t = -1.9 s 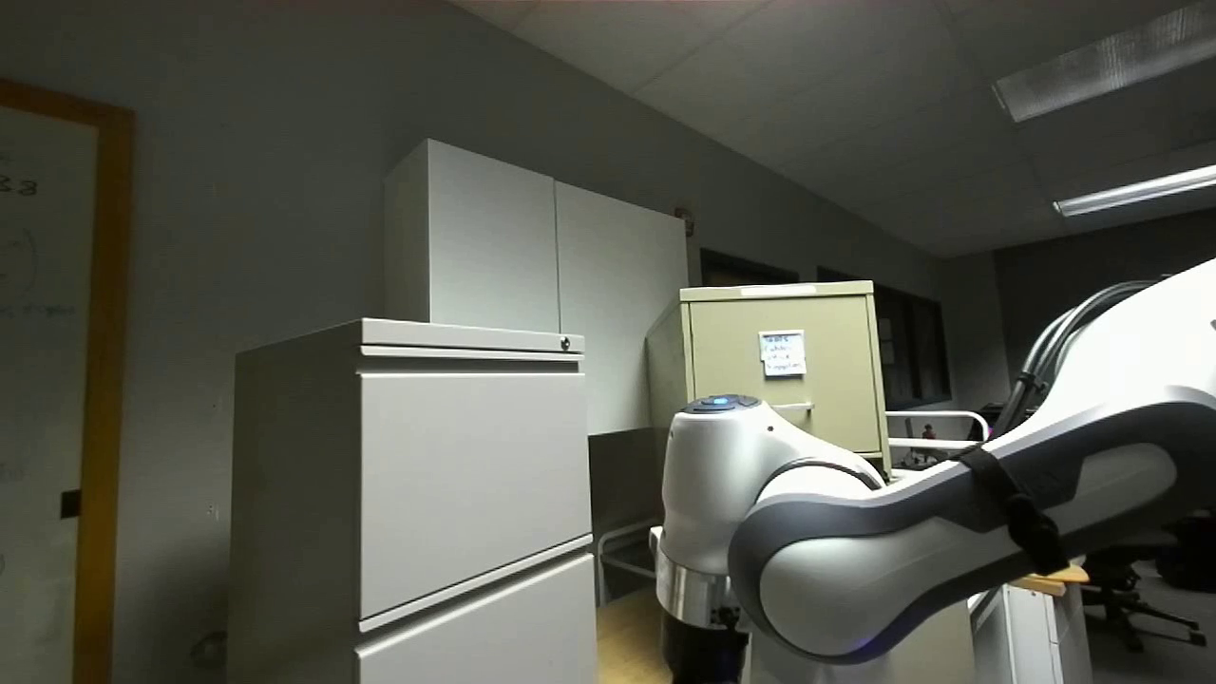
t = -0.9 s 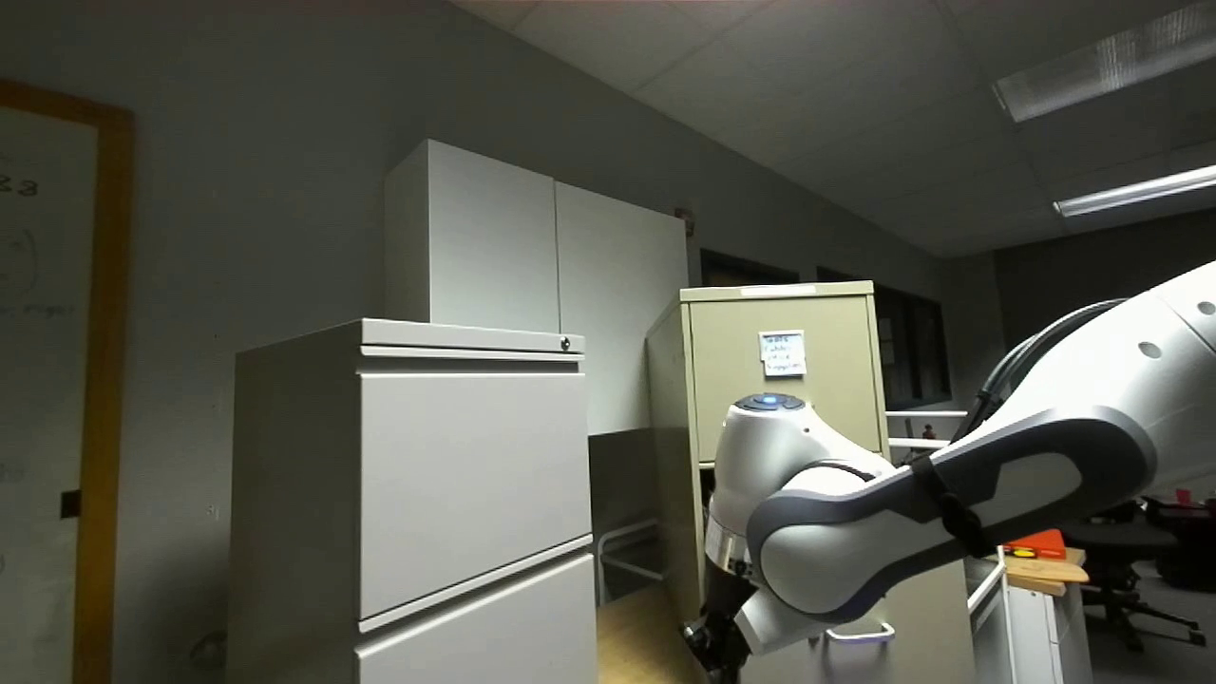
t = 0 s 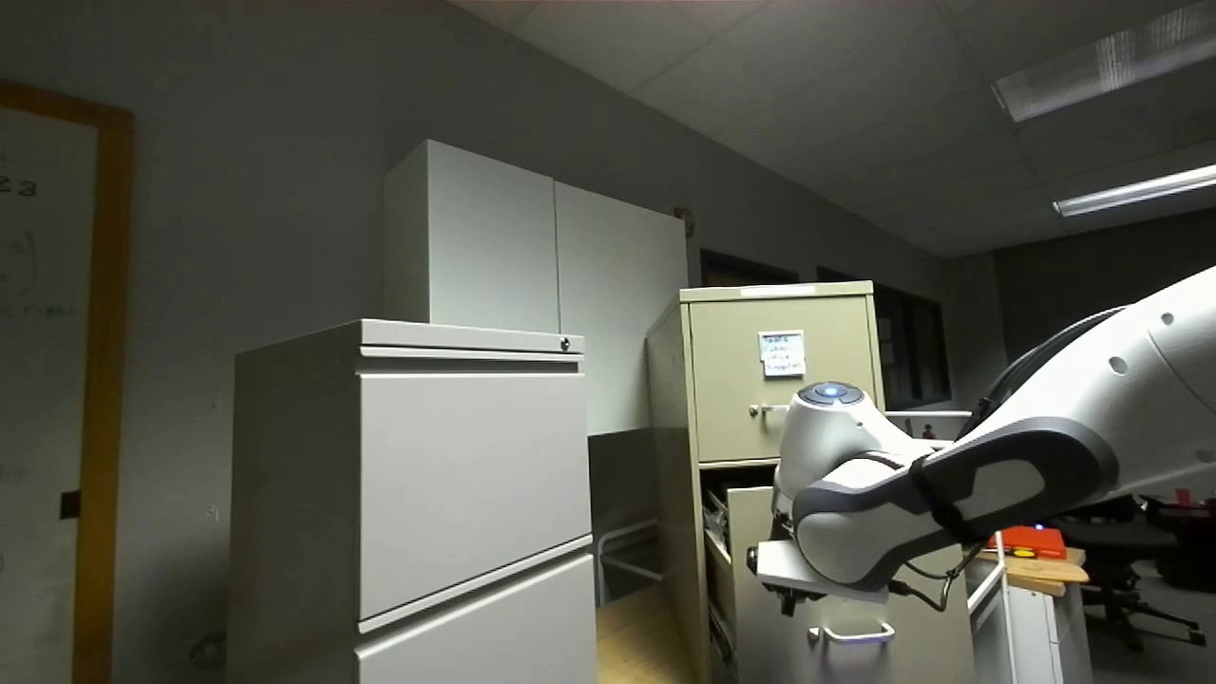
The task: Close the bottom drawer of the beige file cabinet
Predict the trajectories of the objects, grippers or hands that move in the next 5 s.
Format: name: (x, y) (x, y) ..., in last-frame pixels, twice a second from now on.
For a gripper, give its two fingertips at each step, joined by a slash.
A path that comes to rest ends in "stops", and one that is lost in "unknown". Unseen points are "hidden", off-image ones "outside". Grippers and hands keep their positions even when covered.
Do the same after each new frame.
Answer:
beige file cabinet drawer: (840, 589) (839, 589) (834, 583) (831, 579) (828, 576) stops
gripper: (792, 612)/(791, 612) (779, 591)/(779, 591) (759, 574)/(759, 574) (744, 522)/(744, 522) (728, 534)/(728, 534) (715, 558)/(714, 558) (791, 557)/(790, 556) (810, 530)/(810, 530) (784, 544)/(784, 543) (752, 546)/(751, 546) (741, 533)/(740, 533)

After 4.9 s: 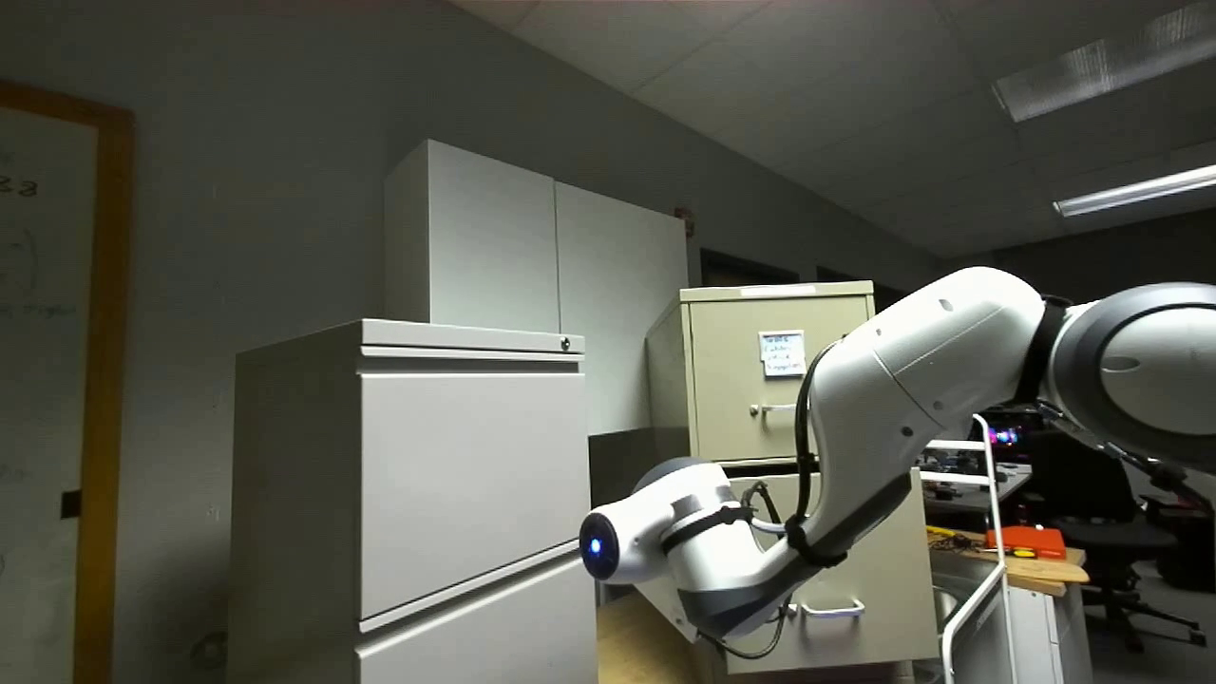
gripper: (742, 534)/(741, 534) (721, 526)/(720, 526) (694, 512)/(693, 512) (689, 536)/(689, 535) (745, 570)/(745, 569) (758, 615)/(757, 615) (797, 609)/(797, 608) (789, 534)/(789, 534) (776, 493)/(776, 492) (743, 503)/(743, 502) (736, 505)/(735, 504)

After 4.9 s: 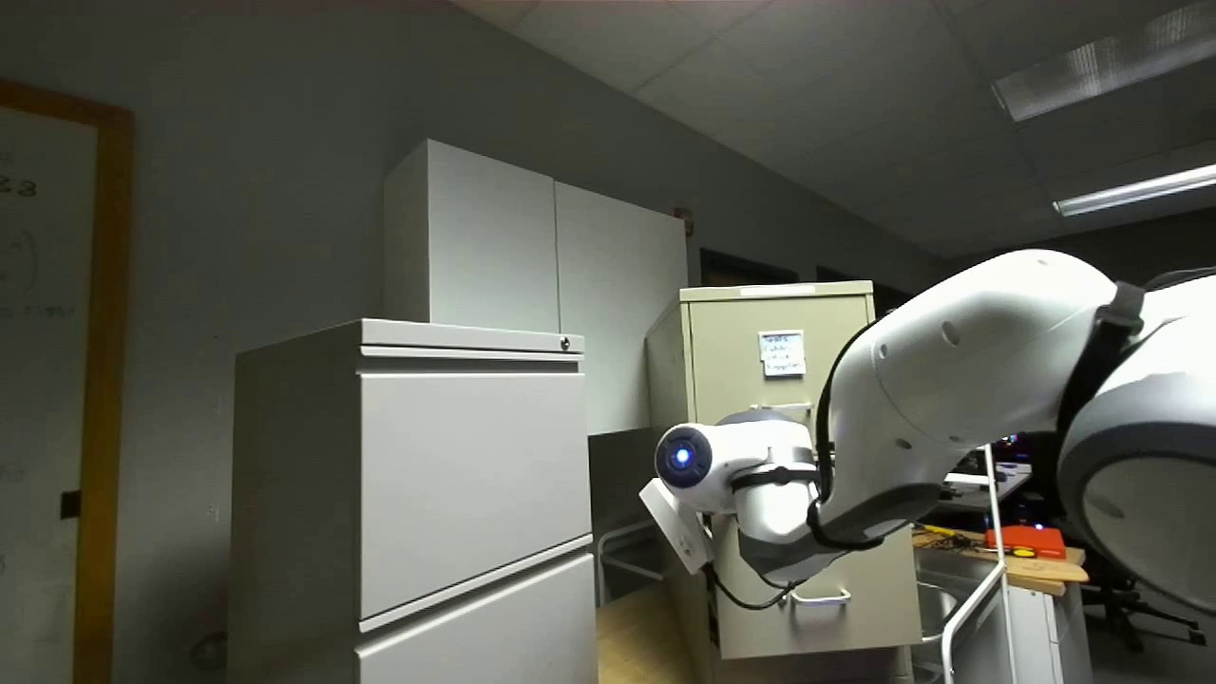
gripper: (738, 504)/(738, 503) (716, 528)/(716, 528) (679, 597)/(679, 596) (656, 635)/(656, 635) (657, 599)/(657, 599) (718, 589)/(717, 588) (778, 585)/(778, 584) (786, 599)/(786, 599) (799, 621)/(799, 621) (776, 612)/(776, 612) (755, 606)/(755, 605)

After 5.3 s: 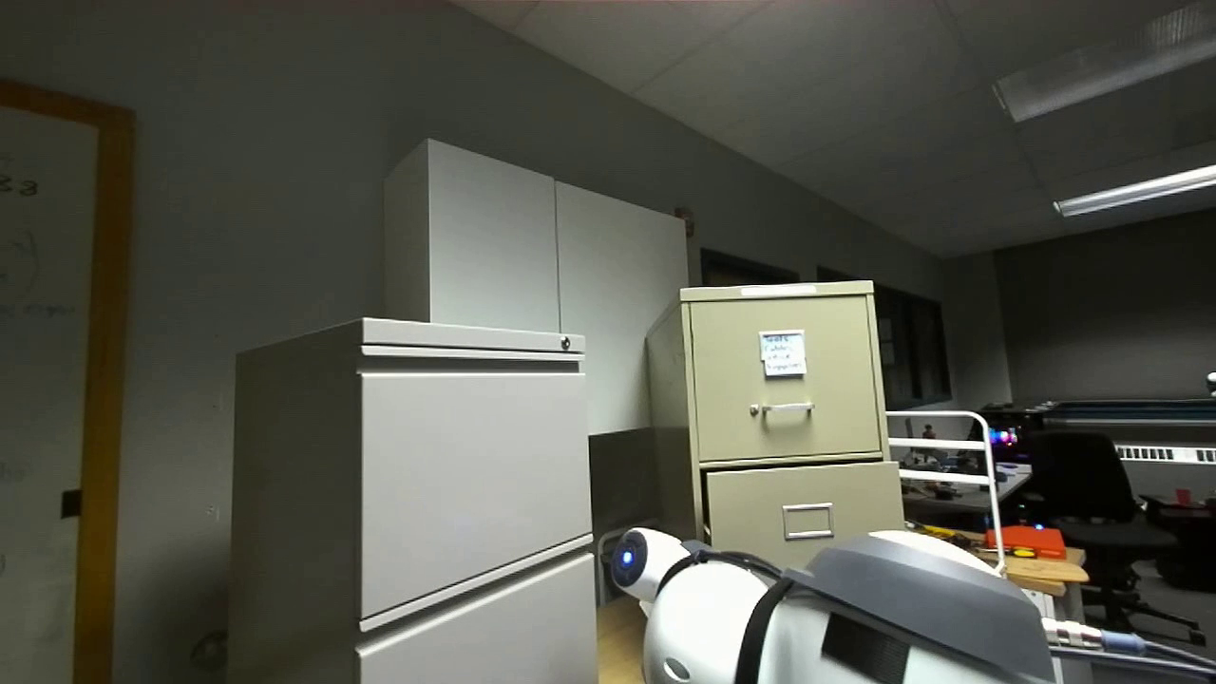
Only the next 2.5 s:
gripper: (755, 605)/(755, 605) (746, 599)/(745, 599) (731, 590)/(730, 590) (729, 590)/(729, 590) (722, 593)/(722, 592) (694, 597)/(694, 597)

